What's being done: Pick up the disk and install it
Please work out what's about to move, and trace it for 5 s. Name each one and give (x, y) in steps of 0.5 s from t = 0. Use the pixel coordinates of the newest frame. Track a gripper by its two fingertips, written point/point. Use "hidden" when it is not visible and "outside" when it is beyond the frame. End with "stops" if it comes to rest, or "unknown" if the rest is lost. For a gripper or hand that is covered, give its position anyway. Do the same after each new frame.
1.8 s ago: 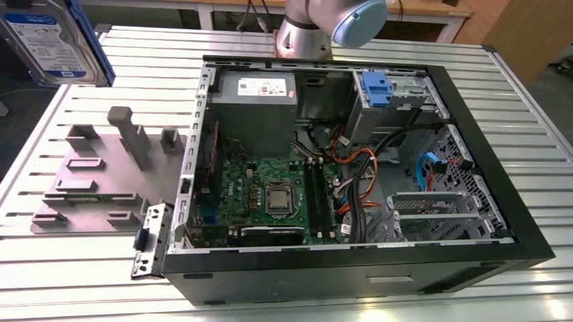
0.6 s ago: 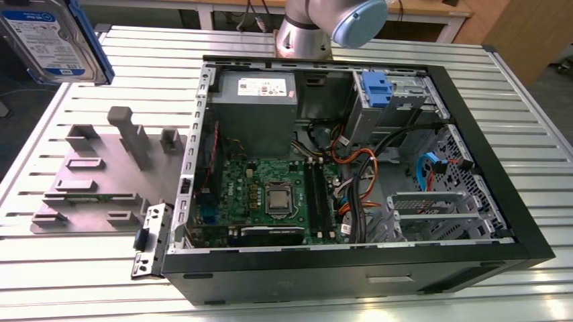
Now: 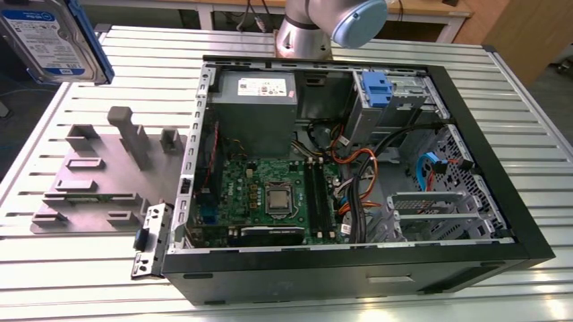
hard disk in blue caddy: (45, 31) (45, 31) (44, 30) (42, 28) (39, 23) (37, 20) (36, 18) (40, 18) (44, 18) (49, 19) (54, 19)
gripper: (42, 15)/(35, 26) (42, 15)/(35, 26) (42, 14)/(34, 25) (39, 10)/(32, 21) (35, 3)/(27, 14) outside/(21, 6) outside/(20, 4) outside/(20, 3) outside/(25, 3) outside/(32, 4) outside/(38, 4)

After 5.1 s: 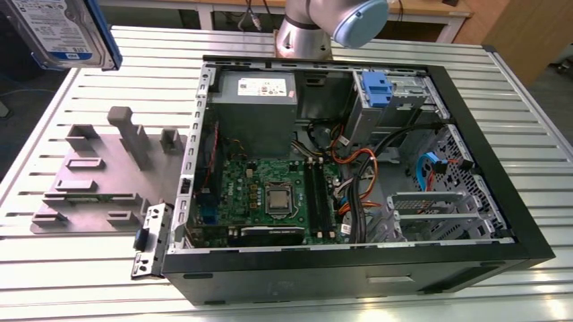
hard disk in blue caddy: (55, 19) (56, 19) (56, 18) (55, 17) (54, 15) (54, 14) (55, 14) (57, 14) (65, 14) (70, 14) (74, 15)
gripper: outside/(39, 4) outside/(43, 4) outside/(42, 1) outside outside outside outside outside outside outside outside

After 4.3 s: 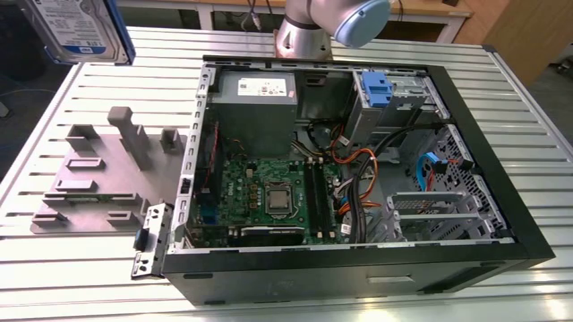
hard disk in blue caddy: (69, 14) (73, 15) (76, 15) (80, 15) (87, 15) (96, 15) (106, 15) (116, 15) (127, 16) (138, 16) (150, 16)

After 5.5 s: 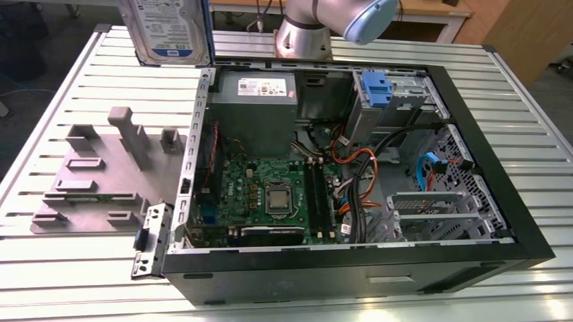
hard disk in blue caddy: (163, 17) (176, 17) (191, 17) (206, 18) (221, 18) (236, 18) (251, 18) (265, 18) (280, 19) (292, 19) (303, 20)

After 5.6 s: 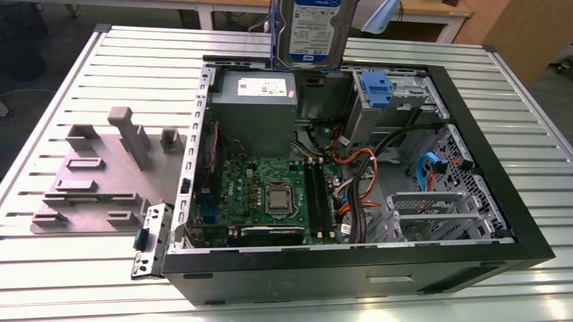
hard disk in blue caddy: (313, 20) (314, 20) (314, 20) (315, 23) (316, 27) (317, 31) (318, 36) (319, 40) (320, 44) (321, 48) (322, 52)
gripper: outside outside outside outside outside/(324, 3) outside/(325, 7) (324, 1)/(327, 12) (325, 5)/(328, 17) (326, 11)/(330, 23) (328, 15)/(331, 28) (329, 18)/(332, 31)

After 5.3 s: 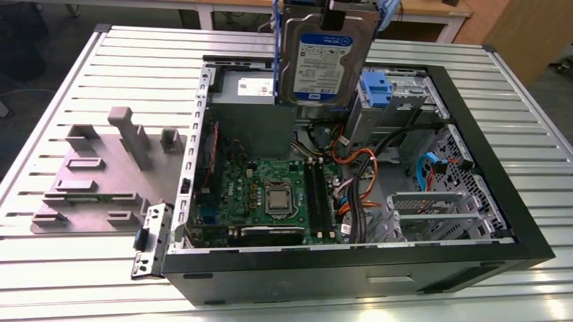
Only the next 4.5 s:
hard disk in blue caddy: (322, 55) (324, 59) (325, 65) (327, 70) (328, 76) (330, 82) (331, 90) (333, 97) (334, 105) (335, 109)
gripper: (330, 20)/(332, 33) (332, 25)/(334, 38) (333, 29)/(335, 43) (335, 35)/(337, 49) (337, 40)/(339, 55) (339, 46)/(341, 61) (341, 53)/(343, 69) (344, 60)/(345, 76) (346, 67)/(347, 84) (349, 76)/(350, 95)

